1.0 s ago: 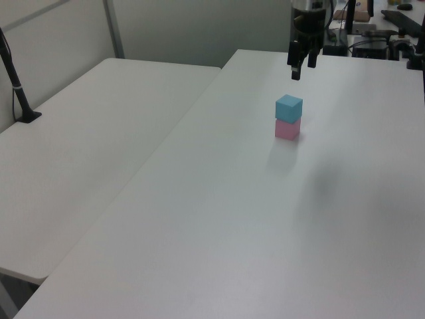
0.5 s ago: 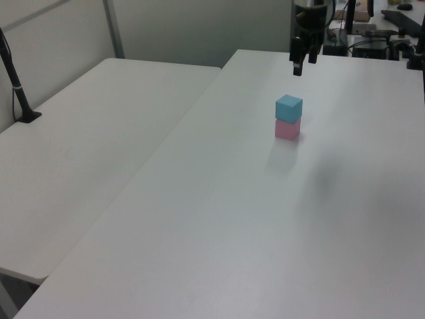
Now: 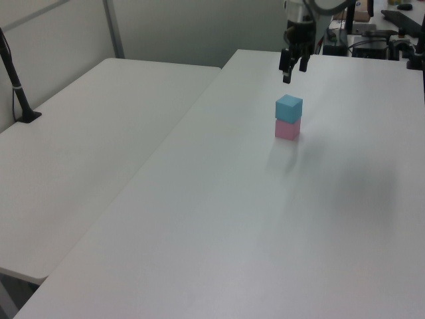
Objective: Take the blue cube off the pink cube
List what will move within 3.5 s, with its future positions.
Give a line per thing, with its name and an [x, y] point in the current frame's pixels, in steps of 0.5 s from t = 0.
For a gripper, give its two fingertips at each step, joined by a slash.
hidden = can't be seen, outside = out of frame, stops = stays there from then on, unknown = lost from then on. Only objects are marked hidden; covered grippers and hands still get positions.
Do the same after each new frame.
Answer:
blue cube: [289, 109] [289, 109] [289, 109] [289, 109] [282, 103] [270, 140] [267, 153] [267, 155]
gripper: [301, 74]/[286, 86] [296, 92]/[282, 105] [297, 93]/[284, 107] [295, 108]/[286, 118] [288, 103]/[280, 112] [274, 141]/[267, 152] [271, 131]/[258, 148] [295, 79]/[281, 94]

